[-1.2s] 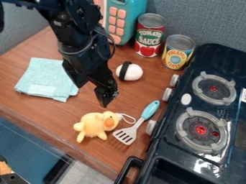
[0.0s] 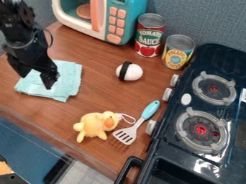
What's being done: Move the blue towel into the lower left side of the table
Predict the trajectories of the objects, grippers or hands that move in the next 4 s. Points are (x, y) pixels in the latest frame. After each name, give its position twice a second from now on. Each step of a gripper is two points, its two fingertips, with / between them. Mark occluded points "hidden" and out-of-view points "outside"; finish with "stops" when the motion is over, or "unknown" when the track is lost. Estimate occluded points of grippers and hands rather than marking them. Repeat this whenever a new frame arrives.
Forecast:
light blue towel: (50, 80) (50, 79) (53, 73) (59, 57) (56, 48) (40, 53) (20, 61) (10, 71) (13, 78)
black robot gripper: (23, 77)/(48, 89) (25, 83)/(50, 94) (31, 81)/(55, 90) (40, 65)/(63, 72) (38, 57)/(61, 62) (20, 64)/(45, 68) (3, 76)/(24, 80) (0, 87)/(13, 91) (0, 95)/(15, 98)

